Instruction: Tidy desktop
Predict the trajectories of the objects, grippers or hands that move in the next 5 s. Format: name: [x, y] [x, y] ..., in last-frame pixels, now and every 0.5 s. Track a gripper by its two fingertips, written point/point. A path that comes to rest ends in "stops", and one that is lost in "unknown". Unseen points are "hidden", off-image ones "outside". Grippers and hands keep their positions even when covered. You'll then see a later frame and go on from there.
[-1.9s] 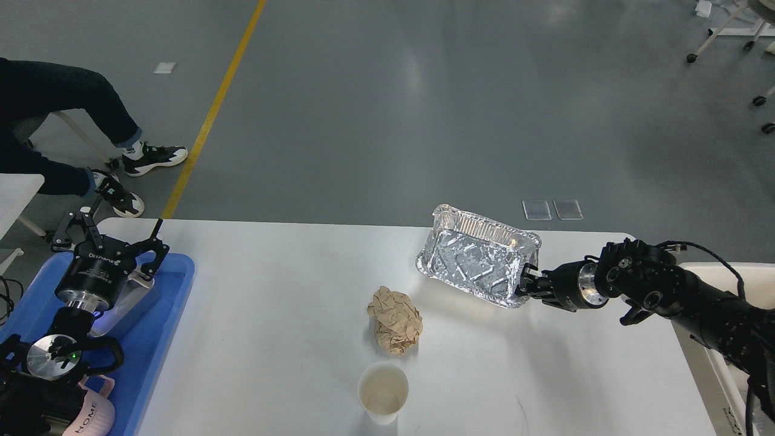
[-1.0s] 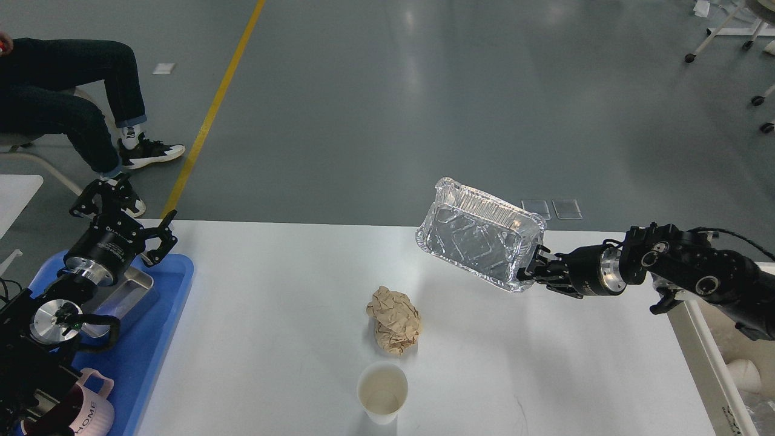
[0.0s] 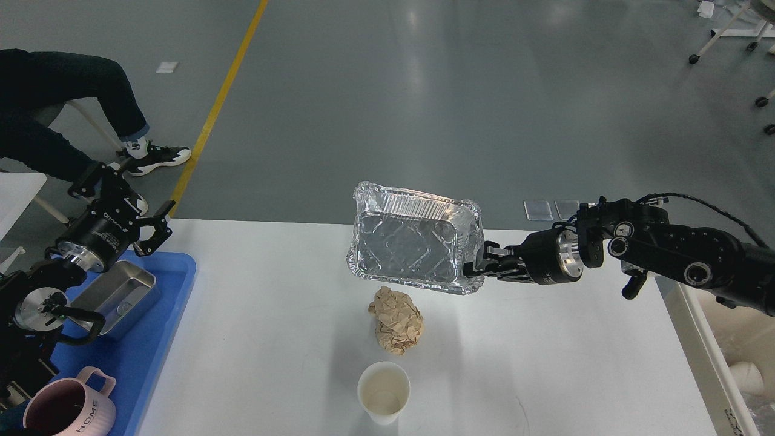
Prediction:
aluminium foil tray: [415, 239] [430, 227] [435, 216] [442, 212] [450, 212] [461, 214] [474, 208] [476, 206] [483, 202] [485, 207] [464, 234]
white paper cup: [383, 394] [383, 394] [383, 394] [383, 394] [383, 394] [383, 394] [383, 394] [379, 390] [367, 370] [361, 328] [272, 169]
robot's left gripper: [152, 163]/[183, 204] [163, 191]/[162, 238] outside outside [215, 265]/[170, 289] [320, 304]/[272, 311] [374, 363]/[324, 359] [344, 386]/[334, 384] [347, 361]/[347, 361] [342, 321]/[342, 321] [230, 149]/[230, 149]
robot's right gripper: [462, 269]/[462, 269] [478, 256]/[478, 256] [479, 249]/[479, 249] [484, 248]/[484, 248] [491, 246]/[491, 246] [501, 248]/[501, 248] [513, 244]/[513, 244] [516, 242]/[516, 242] [521, 239]/[521, 239] [524, 243]/[524, 243] [512, 270]/[512, 270]

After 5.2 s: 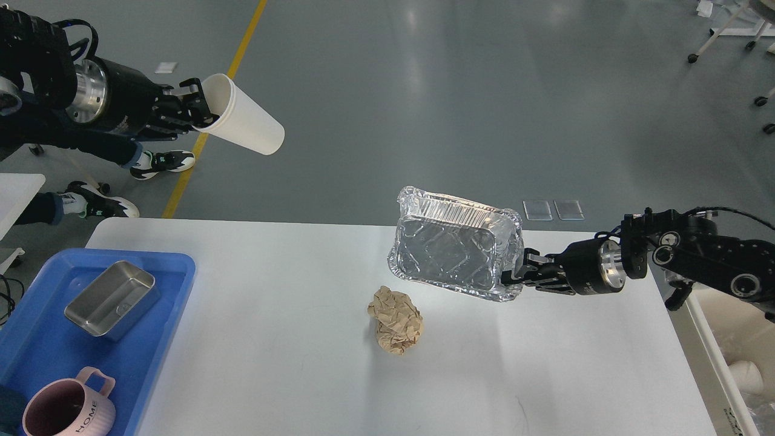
aluminium foil tray: [457, 243] [414, 255] [392, 255] [396, 251] [398, 249] [401, 247] [406, 246] [410, 246] [428, 238] [439, 230] [440, 228]
white paper cup: [241, 115] [339, 121] [432, 174] [421, 209] [411, 234] [415, 253] [422, 259] [426, 260] [442, 251] [453, 245] [452, 246]
robot's left gripper: [213, 104]/[213, 104] [341, 119]/[341, 119] [413, 174]/[413, 174] [401, 205]/[401, 205] [397, 227]/[380, 228] [416, 211]/[365, 217] [390, 156]/[343, 176] [350, 141]/[323, 184] [273, 82]/[266, 127] [195, 201]/[173, 233] [41, 206]/outside
robot's right gripper: [491, 281]/[491, 281] [450, 283]/[450, 283] [439, 283]/[439, 283] [445, 275]/[445, 275] [444, 273]/[444, 273] [449, 272]/[449, 272] [450, 272]/[450, 272] [456, 273]/[456, 273] [473, 266]/[473, 266] [483, 258]/[483, 258] [485, 257]/[485, 257]

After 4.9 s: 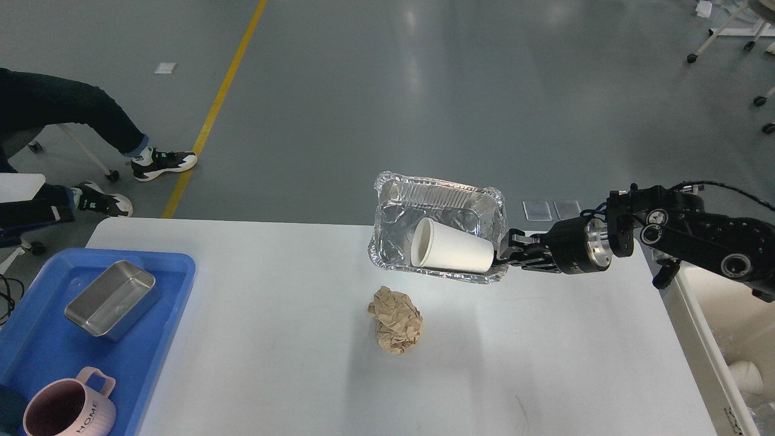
aluminium foil tray: [440, 228] [441, 228] [440, 230] [448, 235] [453, 235] [459, 236] [464, 238] [462, 239] [457, 243] [435, 258] [432, 260]
white paper cup: [452, 246] [453, 246] [452, 248] [461, 254] [466, 255] [471, 256] [476, 258] [475, 259] [470, 262] [449, 276] [446, 278]
crumpled brown paper ball: [395, 321] [395, 321] [395, 321] [395, 321] [397, 321] [399, 321] [391, 319] [314, 293] [271, 209] [341, 108] [444, 132]
robot's left gripper: [63, 210]/[12, 231] [10, 181]/outside [248, 206]/[210, 221] [349, 274]/[309, 287] [374, 285]/[336, 300] [390, 301]/[366, 311] [388, 314]/[388, 314] [323, 297]/[323, 297] [234, 188]/[234, 188] [327, 90]/[327, 90] [437, 128]/[437, 128]
robot's right gripper: [483, 257]/[483, 257] [486, 257]/[486, 257] [484, 259]/[484, 259] [492, 266]/[492, 266] [493, 269]/[493, 269] [499, 269]/[499, 269] [505, 270]/[505, 270] [505, 270]/[505, 270] [504, 272]/[504, 272] [479, 287]/[479, 287] [478, 288]/[478, 288]

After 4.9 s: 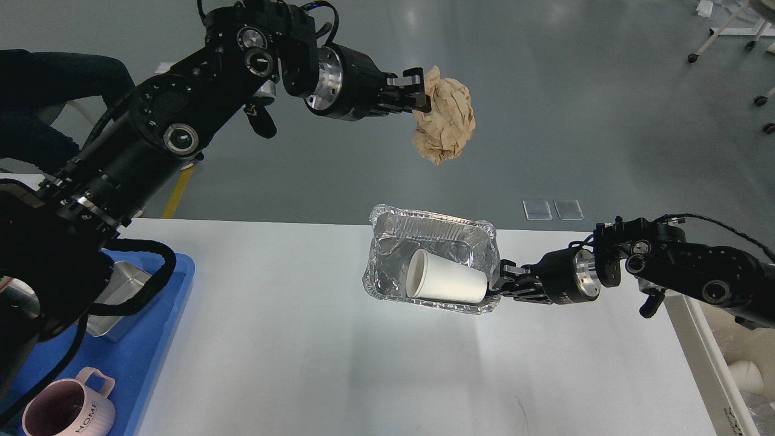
aluminium foil tray: [432, 259] [432, 261] [440, 260] [449, 256] [461, 243] [497, 198] [596, 202] [713, 224] [774, 248] hidden [751, 344]
white paper cup: [446, 277] [448, 279] [454, 278] [462, 274] [472, 262] [500, 218] [593, 222] [699, 237] [774, 258] hidden [731, 355]
crumpled brown paper ball: [443, 116] [448, 200] [461, 223] [478, 224] [497, 215] [542, 184] [651, 209] [759, 242] hidden hidden [763, 406]
robot's left gripper: [428, 106]/[428, 106] [433, 191]/[433, 191] [482, 214]/[431, 216] [472, 183]/[430, 211] [425, 48]/[425, 114] [203, 12]/[261, 36] [205, 125]/[255, 138] [198, 137]/[248, 151] stops
robot's right gripper: [477, 288]/[477, 288] [478, 287]/[478, 287] [486, 284]/[486, 284] [491, 283]/[491, 283] [505, 269]/[505, 269] [530, 233]/[530, 233] [619, 251]/[619, 251] [711, 277]/[711, 277] outside outside outside

